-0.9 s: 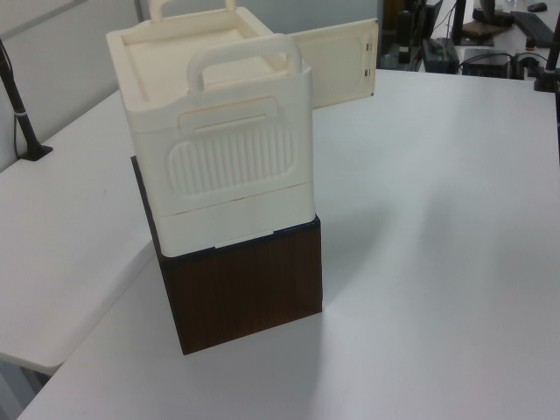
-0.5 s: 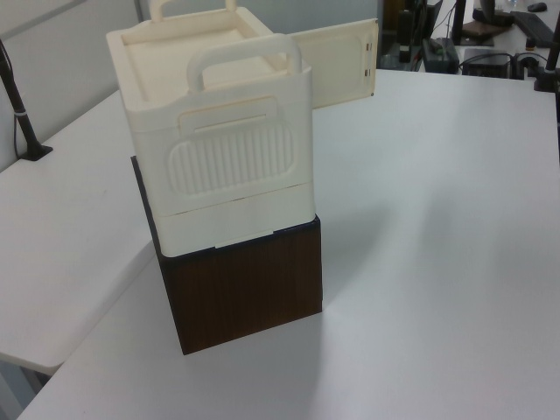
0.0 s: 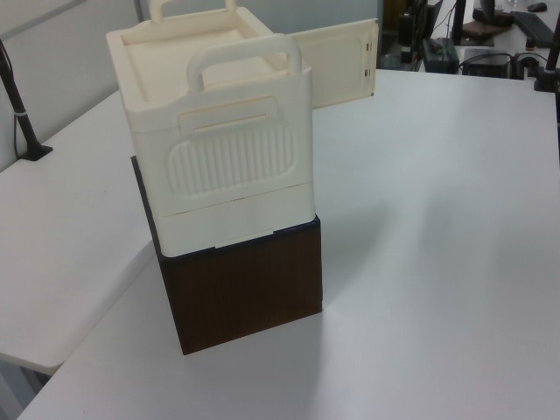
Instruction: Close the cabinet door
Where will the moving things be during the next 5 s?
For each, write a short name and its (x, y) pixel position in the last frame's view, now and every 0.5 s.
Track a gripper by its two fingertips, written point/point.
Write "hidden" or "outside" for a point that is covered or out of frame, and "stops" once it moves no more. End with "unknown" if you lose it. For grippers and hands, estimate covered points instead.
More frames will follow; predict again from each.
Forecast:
cream plastic cabinet door: (318, 68) (318, 68) (318, 68) (318, 68) (321, 75) (325, 87) hidden hidden hidden hidden hidden
gripper: (415, 48)/(407, 61) (411, 56)/(411, 57) (396, 38)/(395, 38) (368, 14)/(368, 14) (346, 25)/(345, 25) (328, 48)/(328, 48) (324, 61)/(324, 61) (330, 75)/(330, 75) (376, 79)/(376, 79) (404, 63)/(401, 69) (411, 51)/(398, 72)

